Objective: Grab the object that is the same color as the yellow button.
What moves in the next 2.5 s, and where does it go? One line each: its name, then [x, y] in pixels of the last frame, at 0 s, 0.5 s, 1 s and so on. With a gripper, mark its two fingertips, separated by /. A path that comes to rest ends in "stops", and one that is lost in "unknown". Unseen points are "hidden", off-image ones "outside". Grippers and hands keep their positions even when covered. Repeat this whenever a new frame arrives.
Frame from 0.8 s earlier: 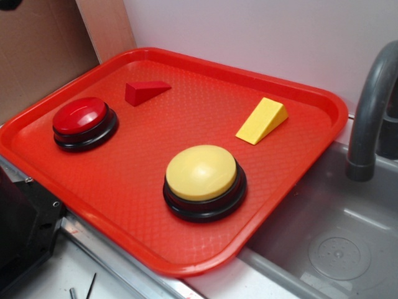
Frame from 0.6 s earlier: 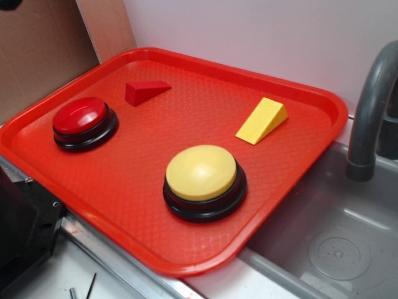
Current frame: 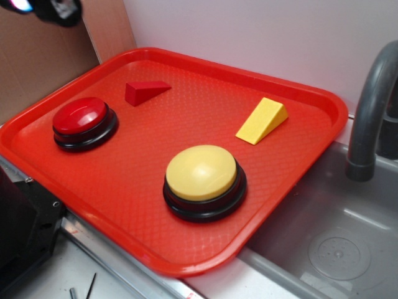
yellow wedge block: [263, 120] [263, 120] [264, 120] [265, 120] [271, 121] [248, 100]
robot's right gripper: [34, 8]/[69, 17] [155, 55]/[199, 61] [220, 94]/[265, 103] [253, 109]/[297, 121] [270, 117]/[303, 128] [249, 110]/[279, 120]

